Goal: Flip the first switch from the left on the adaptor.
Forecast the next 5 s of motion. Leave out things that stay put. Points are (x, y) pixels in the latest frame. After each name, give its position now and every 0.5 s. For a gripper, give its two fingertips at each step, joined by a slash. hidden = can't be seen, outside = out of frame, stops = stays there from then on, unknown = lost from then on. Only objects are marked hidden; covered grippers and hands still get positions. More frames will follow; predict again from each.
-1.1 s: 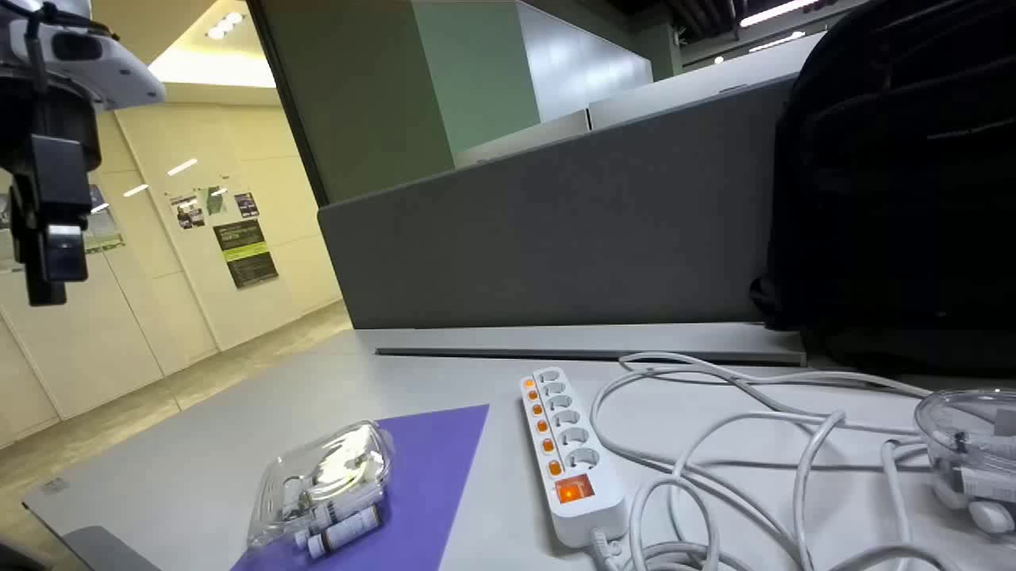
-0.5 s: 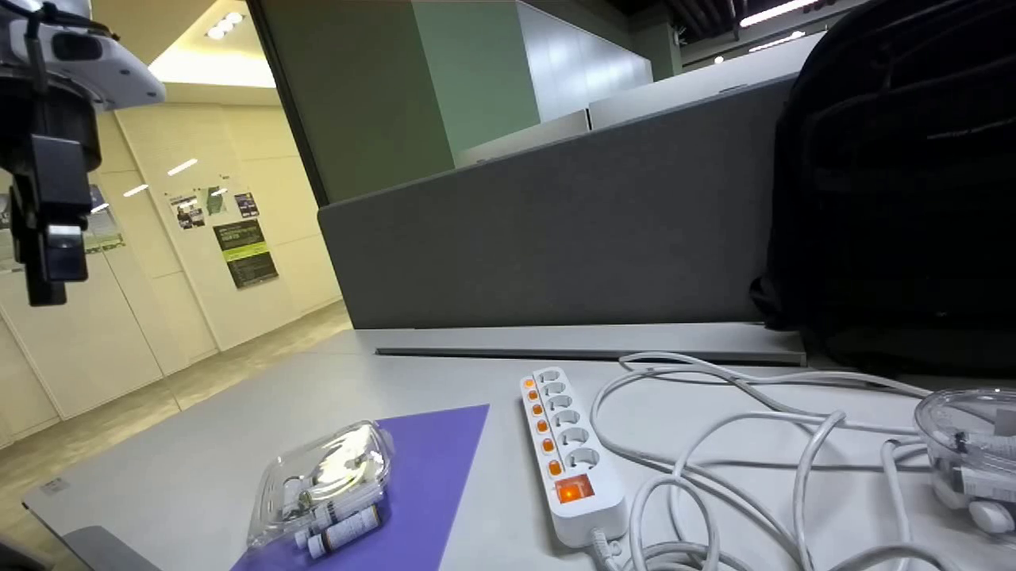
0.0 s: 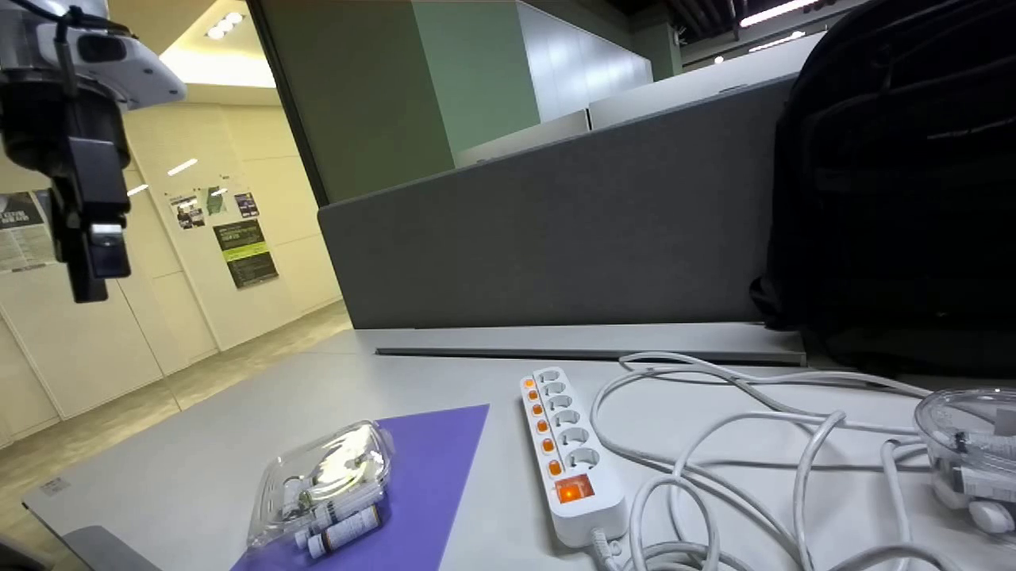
black robot gripper: (91, 300)/(111, 276) (274, 286)/(303, 279) (336, 281)/(365, 282) (389, 277)/(417, 284) (443, 273)/(470, 287) (503, 306)/(518, 314) (522, 335)/(527, 333) (523, 350)/(528, 349) (524, 366)/(529, 366) (525, 376)/(530, 376) (524, 382)/(529, 380)

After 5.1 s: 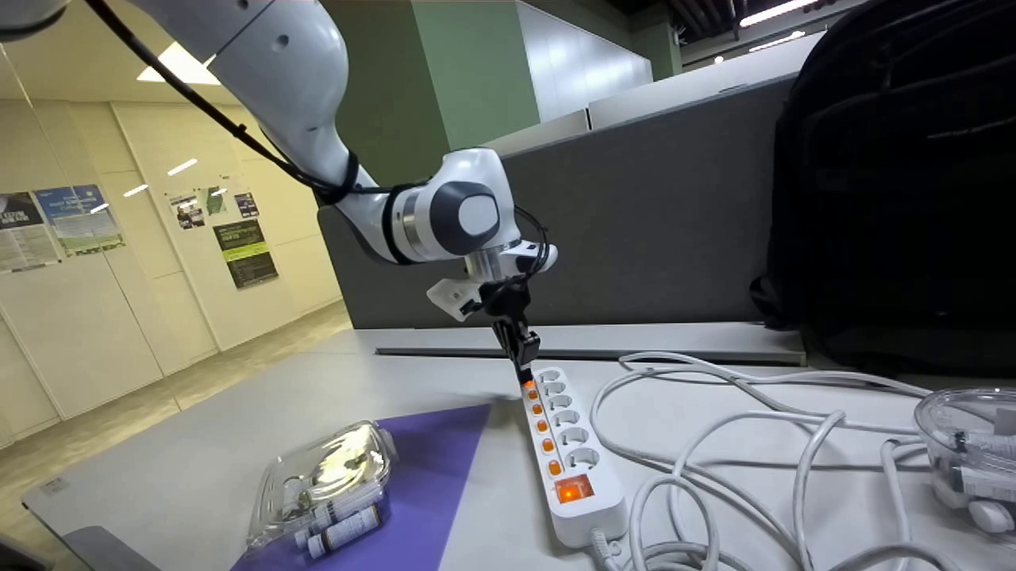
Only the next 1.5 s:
white power strip with orange switches: (568, 454) (572, 462) (575, 470) (578, 477)

